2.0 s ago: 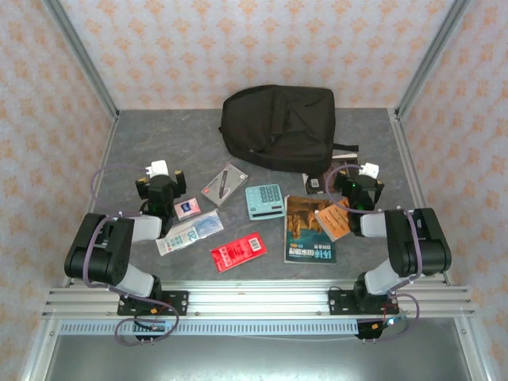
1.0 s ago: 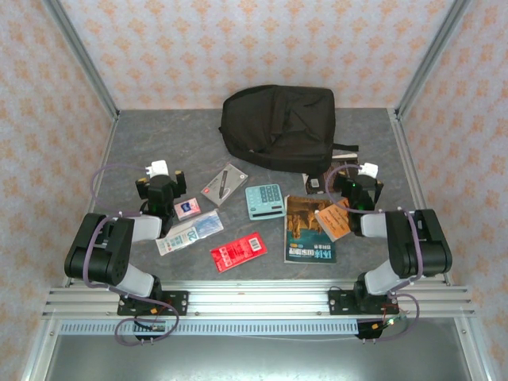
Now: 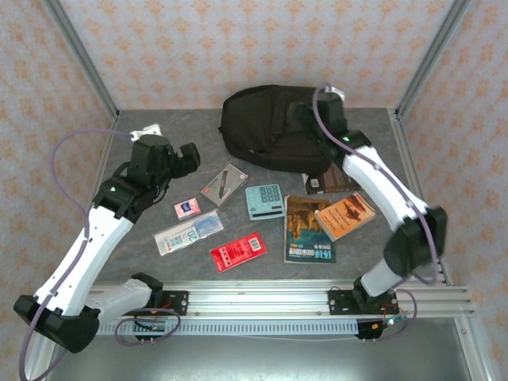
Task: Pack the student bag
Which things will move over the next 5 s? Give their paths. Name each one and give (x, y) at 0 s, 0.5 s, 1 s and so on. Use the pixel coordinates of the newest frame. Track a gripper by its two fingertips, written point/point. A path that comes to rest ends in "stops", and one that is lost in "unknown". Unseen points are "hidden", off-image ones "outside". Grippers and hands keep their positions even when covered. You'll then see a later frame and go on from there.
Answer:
black backpack: (279, 128) (279, 128) (277, 129) (273, 129) (268, 142) (262, 159) (261, 159) (258, 160) (250, 160) (244, 158) (237, 157)
left gripper: (156, 140)/(193, 146) (158, 165)/(192, 173) (159, 174)/(191, 182) (154, 173)/(185, 182) (152, 171)/(182, 180) (151, 168)/(179, 178) (208, 145)/(217, 158) (219, 136)/(225, 143) (213, 135)/(217, 141) (228, 143)/(235, 151) (243, 152)/(252, 161)
right gripper: (292, 110)/(324, 113) (237, 124)/(260, 134) (228, 140)/(244, 148) (236, 144)/(244, 148) (252, 172)/(257, 175) (268, 206)/(273, 209) (286, 169)/(311, 168) (294, 165)/(298, 175) (277, 156)/(282, 160) (283, 142)/(291, 148) (290, 127)/(299, 135)

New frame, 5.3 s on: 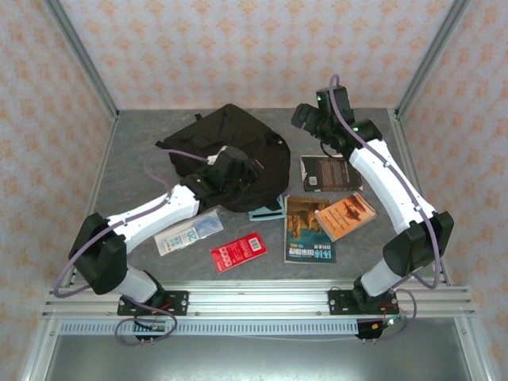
black backpack: (233, 156) (233, 156) (233, 156) (233, 156) (232, 159) (227, 162) (220, 166) (218, 167) stops
small pink box: hidden (187, 209) (187, 209) (187, 209) (187, 209) (187, 209) (180, 213) (177, 214) (175, 215) stops
left gripper: (252, 157)/(263, 167) (207, 145)/(215, 155) (207, 155)/(213, 165) (214, 161)/(218, 171) (214, 158)/(217, 168) (216, 152)/(219, 162) (243, 147)/(247, 158) (253, 144)/(258, 153) (253, 146)/(258, 154) (253, 150)/(257, 156) (252, 155)/(256, 162)
right gripper: (294, 119)/(305, 127) (266, 137)/(273, 147) (268, 124)/(277, 133) (267, 125)/(276, 132) (269, 131)/(274, 135) (267, 134)/(270, 137) (261, 140)/(262, 143) (259, 143)/(261, 146) (260, 146)/(262, 149) (261, 148)/(263, 151) (262, 151)/(263, 154)

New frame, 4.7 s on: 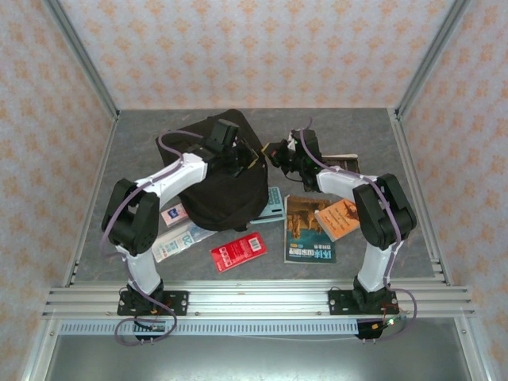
black backpack: (217, 170) (215, 171) (214, 172) (210, 174) stops
small pink box: (174, 215) (172, 216) (170, 216) (164, 216) (159, 214) stops
left gripper: (252, 151)/(257, 157) (251, 158)/(255, 165) (250, 165)/(254, 172) (248, 169)/(251, 179) (247, 169)/(250, 179) (246, 169)/(250, 180) (246, 170)/(249, 181) (245, 172)/(248, 183) (251, 167)/(252, 183) (249, 168)/(252, 182) (242, 162)/(239, 173)
right gripper: (262, 149)/(264, 152) (261, 152)/(263, 155) (261, 155)/(262, 158) (259, 156)/(269, 168) (256, 161)/(268, 174) (253, 160)/(262, 172) (249, 167)/(254, 177) (248, 170)/(251, 179) (251, 169)/(252, 178) (250, 170)/(252, 178) (246, 173)/(248, 177)

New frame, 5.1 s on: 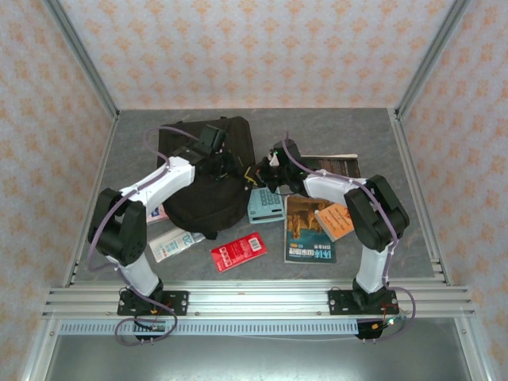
left gripper: (240, 161)/(237, 171) (238, 164)/(228, 175) (246, 167)/(244, 178) (247, 168)/(245, 176) (244, 169)/(243, 174) (243, 170)/(242, 174) (242, 170)/(241, 174) (237, 173)/(237, 178) (236, 174)/(236, 180) (236, 175)/(234, 183) (240, 180)/(230, 192)

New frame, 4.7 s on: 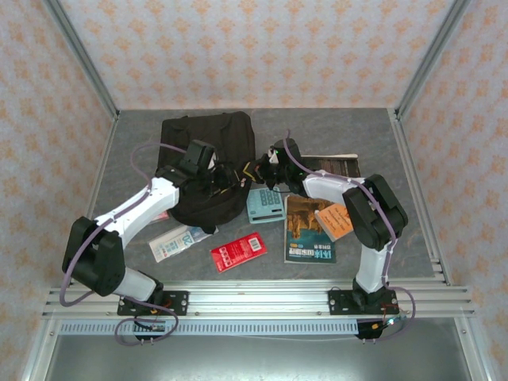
left gripper: (237, 176)/(231, 187) (242, 182)/(230, 195) (243, 176)/(241, 182) (241, 175)/(242, 180) (238, 176)/(239, 180) (234, 177)/(235, 182) (236, 174)/(236, 180) (241, 170)/(241, 177) (244, 172)/(244, 179) (244, 170)/(243, 177) (243, 168)/(243, 175)

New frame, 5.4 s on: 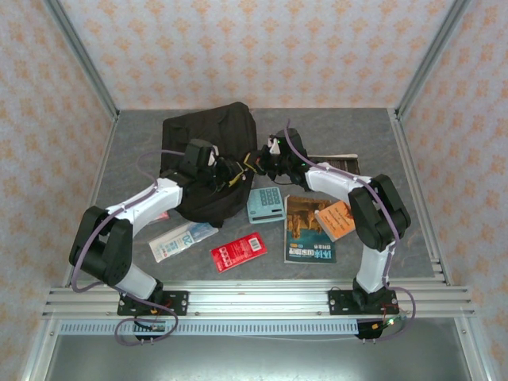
black backpack: (209, 163) (209, 163) (209, 163) (208, 163) (208, 164) (208, 164) (208, 164) (208, 163) (211, 162) (219, 158) (221, 157)
left gripper: (242, 167)/(242, 173) (245, 166)/(242, 175) (246, 168)/(243, 177) (244, 173)/(244, 180) (241, 178)/(242, 185) (239, 181)/(240, 188) (238, 181)/(239, 188) (236, 181)/(238, 187) (230, 187)/(232, 194) (227, 185)/(229, 192) (233, 168)/(236, 178)
right gripper: (244, 161)/(245, 164) (244, 161)/(245, 164) (244, 161)/(245, 164) (244, 162)/(246, 165) (245, 163)/(246, 166) (245, 163)/(246, 166) (245, 163)/(246, 166) (245, 163)/(247, 166) (248, 162)/(249, 165) (255, 155)/(259, 160) (258, 148)/(273, 161)

